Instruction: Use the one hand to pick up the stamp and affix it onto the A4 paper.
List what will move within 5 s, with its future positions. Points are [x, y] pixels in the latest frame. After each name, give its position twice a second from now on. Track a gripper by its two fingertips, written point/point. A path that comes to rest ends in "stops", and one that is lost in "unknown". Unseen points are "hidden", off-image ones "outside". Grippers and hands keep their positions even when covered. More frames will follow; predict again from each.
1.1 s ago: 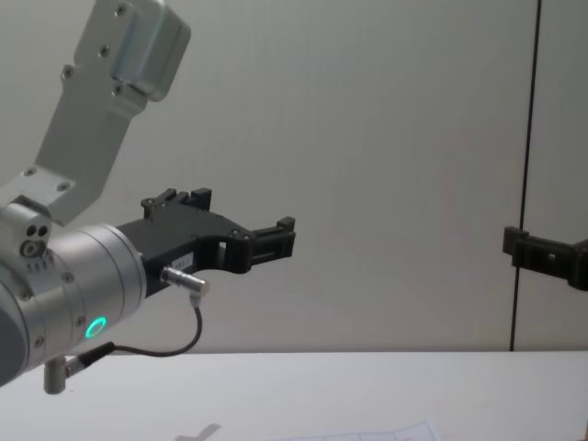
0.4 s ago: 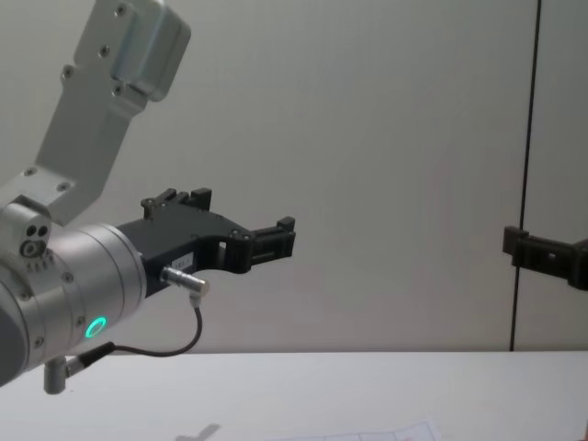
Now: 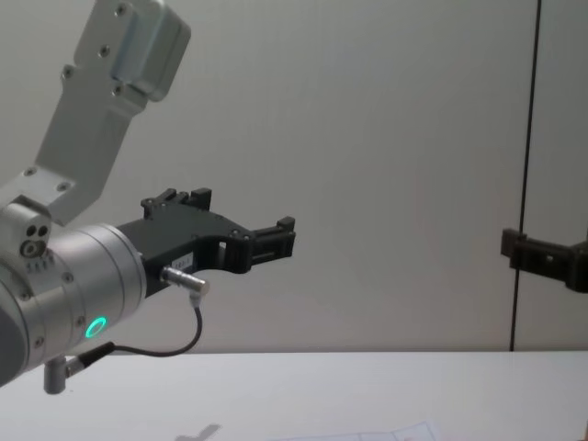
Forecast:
right gripper: [507, 242]/[586, 222] [509, 285]/[586, 266] [544, 351]/[586, 333] [556, 385]/[586, 367] [567, 419]/[586, 402] [573, 435]/[586, 417] outside outside outside outside outside

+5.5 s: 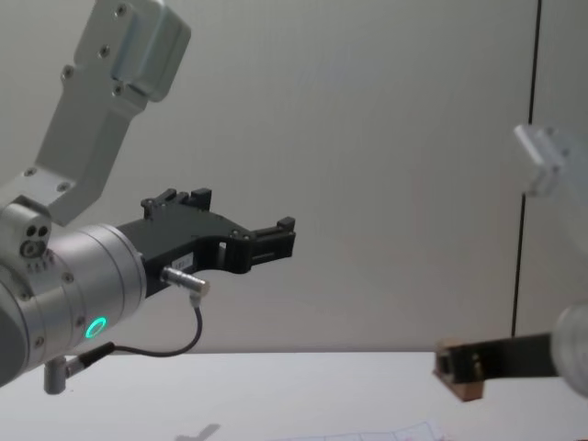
wooden stamp: [458, 372] [416, 410] [392, 427] [382, 430] [371, 433] [414, 422] [469, 408] [525, 393] [564, 418] [577, 432] [577, 437]
white paper with grid lines: [386, 435] [386, 435] [380, 435] [371, 435] [362, 435] [359, 435] stops
right gripper: [443, 364]/[460, 356] [400, 403]/[418, 395] [377, 421]/[396, 413] [367, 425]/[386, 416] [358, 428]/[376, 420] [399, 416]/[418, 408] [454, 399]/[473, 392] [508, 383]/[527, 375] [549, 410]/[569, 403] [565, 429]/[584, 422] [549, 419]/[586, 408]

